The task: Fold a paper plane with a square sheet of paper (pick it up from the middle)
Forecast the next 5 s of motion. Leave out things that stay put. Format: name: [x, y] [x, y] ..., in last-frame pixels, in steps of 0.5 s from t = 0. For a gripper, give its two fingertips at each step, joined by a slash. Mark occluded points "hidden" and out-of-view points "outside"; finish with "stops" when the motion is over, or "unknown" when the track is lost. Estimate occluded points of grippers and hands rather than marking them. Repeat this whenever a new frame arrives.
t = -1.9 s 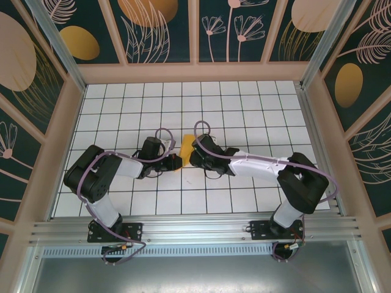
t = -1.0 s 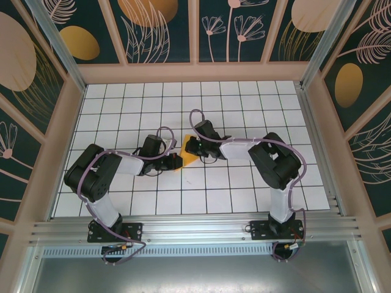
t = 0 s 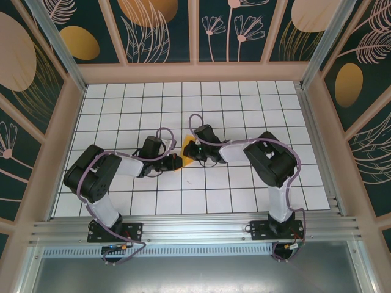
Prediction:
robot's left gripper: [183, 164]/[183, 164] [183, 164]/[183, 164] [183, 164]/[183, 164] [183, 164]/[183, 164] [182, 164]/[183, 164] [180, 165]/[180, 165] [177, 167]/[177, 167] [175, 168]/[175, 168] [173, 170]/[173, 170] [171, 171]/[171, 171] [164, 169]/[164, 169]
robot's right gripper: [185, 153]/[186, 153] [192, 142]/[194, 143] [204, 133]/[205, 134] [199, 133]/[202, 134] [186, 141]/[187, 142] [185, 148]/[186, 148] [185, 148]/[186, 148] [185, 148]/[186, 148] [185, 148]/[186, 148] [185, 148]/[186, 148] [185, 144]/[187, 145]

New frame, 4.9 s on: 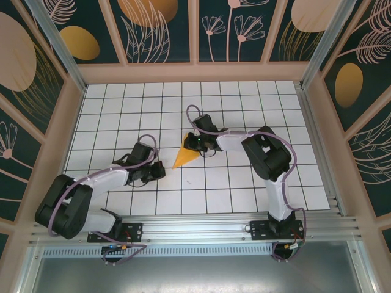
robot's left gripper: [164, 173]/[164, 173] [170, 156]/[172, 156] [173, 153]/[180, 152] [173, 153]/[181, 152] [174, 148]/[183, 146] [177, 153]/[182, 152] [178, 153]/[181, 153] [178, 154]/[181, 153] [179, 155]/[182, 154] [181, 156]/[184, 156] [181, 157]/[184, 156]
robot's right gripper: [185, 145]/[187, 146] [193, 137]/[197, 138] [204, 149]/[210, 151] [197, 150]/[203, 153] [197, 150]/[204, 153] [197, 149]/[203, 153] [196, 149]/[202, 153] [192, 147]/[198, 151] [191, 145]/[196, 149] [192, 146]/[199, 150] [192, 148]/[198, 151]

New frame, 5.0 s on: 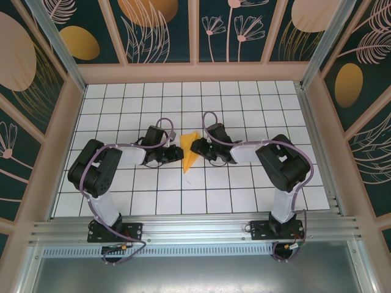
orange folded paper: [189, 149] [190, 149] [190, 148] [198, 148] [200, 153] [195, 157] [190, 157] stops
robot's left gripper: [181, 157]/[184, 156] [182, 158]/[185, 157] [181, 160]/[184, 159] [169, 151]/[174, 150] [147, 149]/[154, 147] [136, 152]/[145, 148] [147, 158]/[156, 155] [159, 162]/[166, 159] [164, 165]/[171, 162] [168, 166]/[175, 163] [174, 167]/[180, 163]
robot's right gripper: [192, 148]/[198, 151] [189, 147]/[194, 150] [190, 149]/[191, 149] [200, 138]/[200, 138] [203, 152]/[205, 152] [186, 158]/[194, 156] [180, 151]/[191, 151] [190, 155]/[190, 155] [189, 161]/[189, 161] [194, 162]/[195, 162] [195, 161]/[195, 162]

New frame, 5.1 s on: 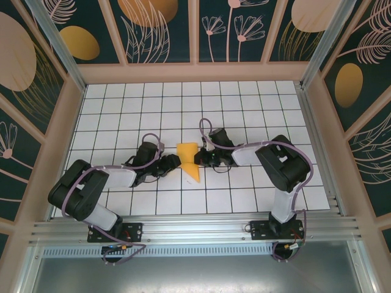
robot's left gripper: [175, 167]/[181, 163] [178, 165]/[183, 159] [181, 163]/[185, 158] [184, 161]/[185, 160] [184, 160]/[184, 159] [183, 160]/[187, 158] [186, 156]/[191, 153] [186, 156]/[188, 154] stops
robot's right gripper: [195, 161]/[195, 162] [195, 161]/[195, 161] [195, 161]/[196, 161] [197, 159]/[199, 159] [196, 159]/[197, 160] [198, 163]/[199, 163] [198, 163]/[199, 163] [198, 163]/[199, 163] [197, 158]/[201, 158] [190, 166]/[196, 163] [184, 171]/[191, 166]

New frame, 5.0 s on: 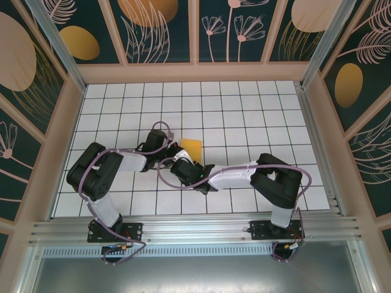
orange folded paper: [192, 156] [192, 157] [192, 158] [194, 159] [197, 159] [200, 159] [202, 160] [203, 161] stops
robot's left gripper: [186, 155]/[187, 155] [186, 155]/[186, 155] [186, 155]/[186, 155] [181, 151]/[188, 146] [176, 150]/[183, 145] [180, 152]/[185, 149] [196, 154]/[200, 152] [201, 157]/[206, 154] stops
robot's right gripper: [184, 171]/[191, 166] [189, 169]/[195, 165] [192, 167]/[193, 166] [196, 171]/[196, 170] [197, 171]/[197, 170] [202, 170]/[202, 170] [204, 169]/[205, 169] [204, 170]/[204, 170] [196, 169]/[202, 169] [196, 168]/[205, 167] [202, 171]/[206, 170]

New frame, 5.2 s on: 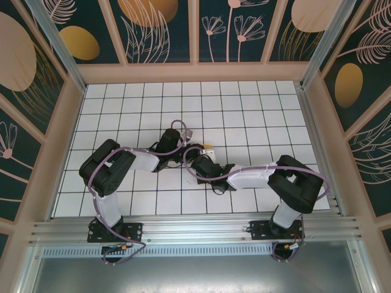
robot's right gripper: [203, 170]/[204, 170] [208, 173]/[209, 173] [206, 174]/[206, 174] [204, 173]/[205, 173] [205, 171]/[205, 172] [205, 171]/[206, 172] [204, 169]/[208, 170] [209, 171]/[209, 171] [210, 170]/[212, 171] [210, 165]/[212, 166] [208, 168]/[208, 168]

